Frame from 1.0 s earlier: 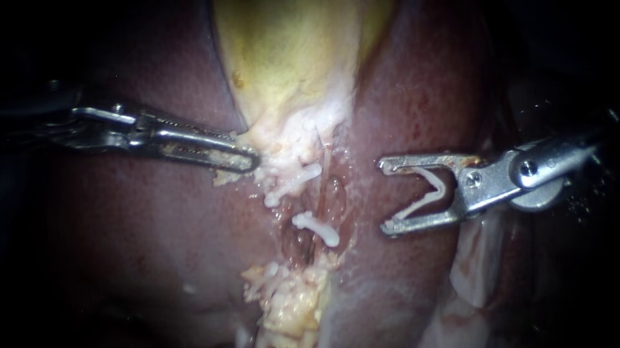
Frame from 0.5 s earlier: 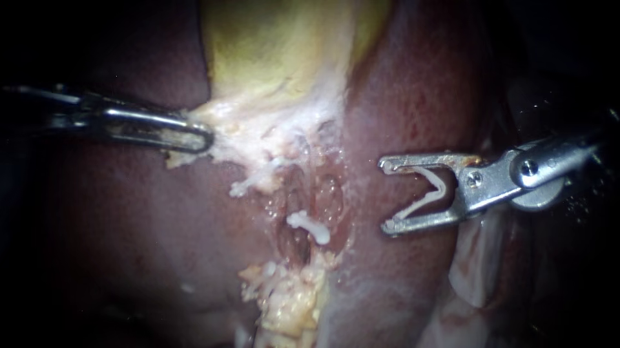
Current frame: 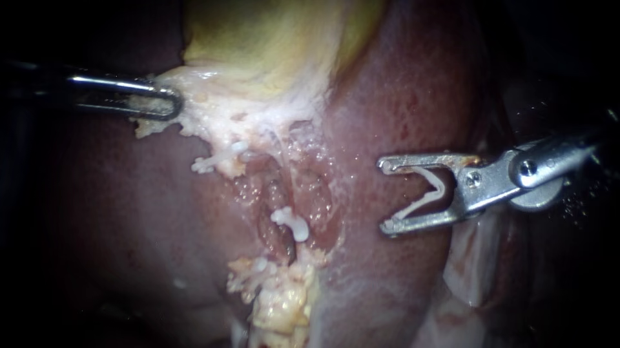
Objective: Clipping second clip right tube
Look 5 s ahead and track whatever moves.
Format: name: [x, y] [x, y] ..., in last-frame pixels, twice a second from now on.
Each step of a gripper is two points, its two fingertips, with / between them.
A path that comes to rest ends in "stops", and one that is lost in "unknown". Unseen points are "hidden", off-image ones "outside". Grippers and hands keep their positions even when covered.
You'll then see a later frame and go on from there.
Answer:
white surgical clip: [418, 193] [398, 197] [366, 207] [333, 214] [299, 207] [291, 207] [291, 213] [291, 218] [291, 222] stops
right gripper: [378, 163]/[381, 228] [361, 168]/[359, 230] [335, 183]/[328, 237] [308, 192]/[295, 241] [281, 184]/[262, 231] [267, 185]/[254, 229] [266, 193]/[254, 236] [265, 201]/[255, 243] [264, 206]/[255, 247] [264, 210]/[256, 250] [260, 218]/[257, 238]

